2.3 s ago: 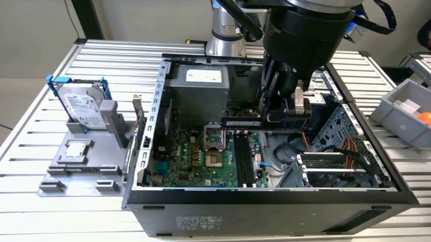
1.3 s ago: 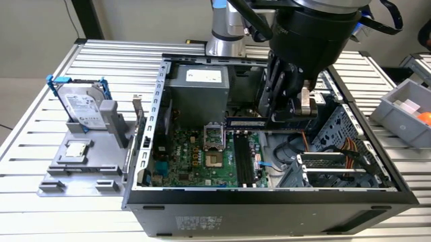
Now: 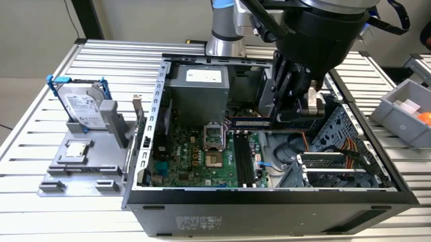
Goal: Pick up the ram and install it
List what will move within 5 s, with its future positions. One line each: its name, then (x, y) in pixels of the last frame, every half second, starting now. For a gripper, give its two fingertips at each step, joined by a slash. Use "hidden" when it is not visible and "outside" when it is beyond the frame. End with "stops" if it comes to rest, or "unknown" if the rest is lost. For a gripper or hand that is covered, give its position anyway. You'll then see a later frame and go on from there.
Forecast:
gripper: (275, 125)/(275, 125) (277, 125)/(277, 125) (278, 125)/(278, 125) (280, 125)/(280, 125) (282, 125)/(282, 125) (283, 125)/(283, 125) (284, 125)/(284, 125) (284, 125)/(284, 125) (283, 123)/(283, 123) (282, 121)/(282, 121) (281, 119)/(281, 119)

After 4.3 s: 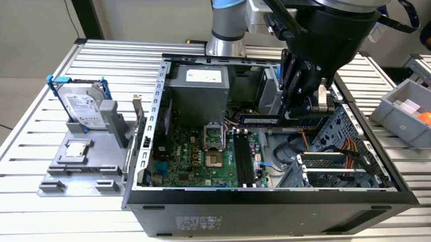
RAM stick: (281, 121) (280, 118) (279, 115) (278, 113) (277, 110) (277, 107) (276, 105) (275, 102) (274, 99) (274, 97) (276, 96)
gripper: (283, 123)/(283, 123) (282, 120)/(282, 120) (281, 117)/(281, 117) (280, 114)/(280, 114) (279, 111)/(279, 111) (277, 108)/(277, 108) (277, 107)/(277, 107) (276, 105)/(276, 105) (275, 101)/(275, 101) (275, 98)/(275, 98) (277, 97)/(277, 97)

